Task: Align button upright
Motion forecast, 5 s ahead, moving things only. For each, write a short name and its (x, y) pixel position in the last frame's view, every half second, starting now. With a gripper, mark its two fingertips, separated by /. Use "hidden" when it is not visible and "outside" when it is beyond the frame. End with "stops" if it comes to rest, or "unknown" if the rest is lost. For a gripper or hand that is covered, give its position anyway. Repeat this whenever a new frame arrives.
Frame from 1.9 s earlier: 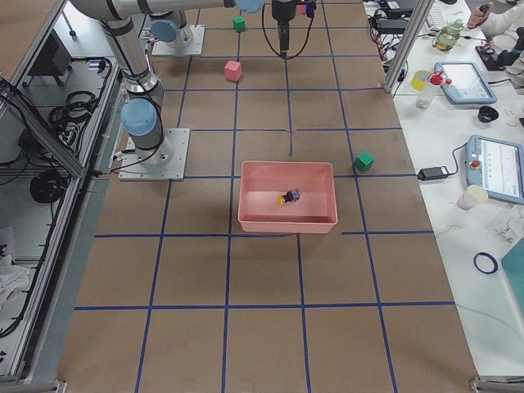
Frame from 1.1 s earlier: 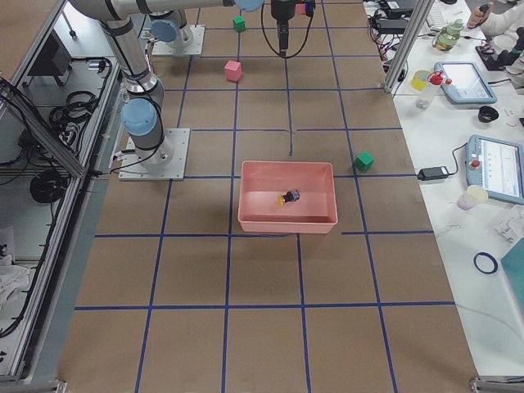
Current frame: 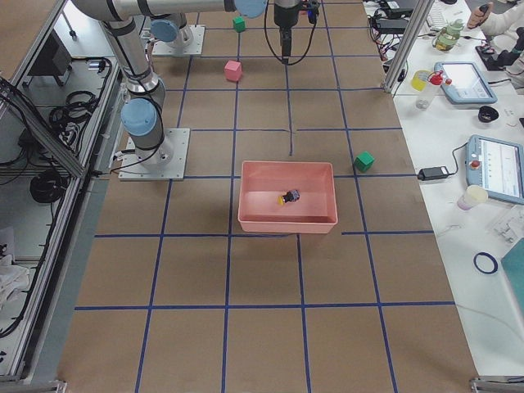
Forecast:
yellow-capped black push button: (289, 197) (289, 197) (289, 197) (289, 197) (289, 197) (289, 197) (289, 198) (290, 195) (293, 187) (296, 179) (302, 145)
robot's right gripper: (285, 51)/(286, 67) (293, 95)/(297, 114) (301, 148)/(308, 168) (301, 174)/(303, 195) (290, 178)/(291, 199) (287, 182)/(289, 202) (288, 184)/(289, 204) (289, 190)/(288, 202) (294, 189)/(294, 198) (299, 170)/(299, 179) (307, 128)/(307, 136)

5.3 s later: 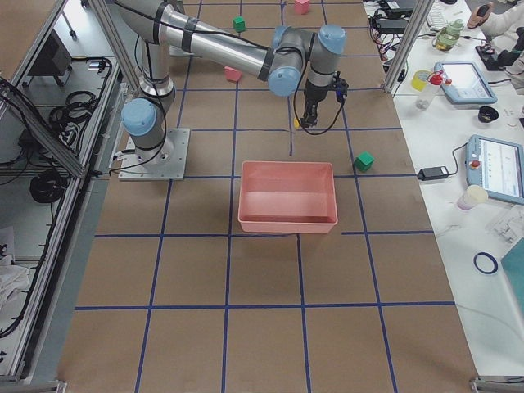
yellow-capped black push button: (305, 123) (303, 109) (300, 96) (298, 82) stops
robot's left gripper: outside outside outside outside outside outside outside outside outside/(284, 9) (285, 20)/(287, 32) (287, 39)/(289, 51)
robot's right gripper: (305, 107)/(305, 113) (300, 90)/(300, 97) (297, 83)/(298, 90) (299, 78)/(299, 85) (300, 79)/(300, 86) (302, 80)/(301, 86) (304, 70)/(303, 84) (304, 69)/(305, 83) (296, 68)/(299, 84) (283, 58)/(288, 74) (287, 55)/(292, 71)

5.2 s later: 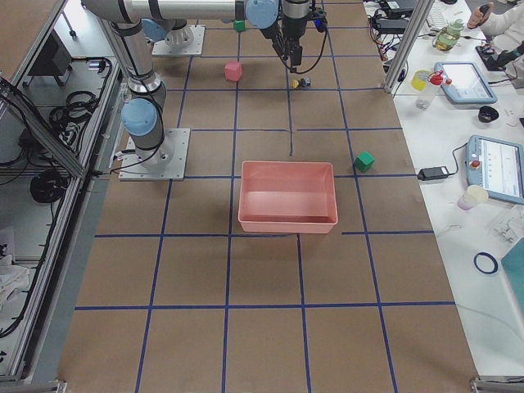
yellow-capped black push button: (301, 83) (301, 83) (301, 83) (301, 82) (301, 82) (300, 79) (298, 74) (295, 70) (290, 74) (286, 77) (283, 80)
robot's left gripper: (288, 46)/(290, 57) (292, 62)/(295, 72) (297, 71)/(301, 81) (299, 75)/(303, 85) (301, 78)/(303, 85) (303, 75)/(304, 80) (304, 65)/(306, 71) (294, 64)/(296, 69) (285, 72)/(290, 75) (284, 75)/(290, 78) (283, 77)/(289, 80)

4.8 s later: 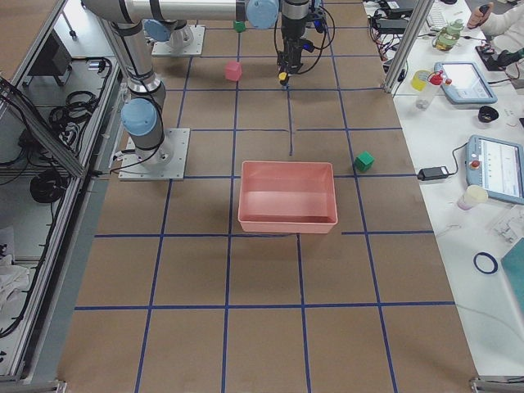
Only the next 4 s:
robot's left gripper: (283, 76)/(289, 80) (284, 77)/(289, 80) (284, 77)/(290, 81) (284, 65)/(295, 72) (279, 35)/(287, 44) (270, 3)/(271, 13) outside outside outside

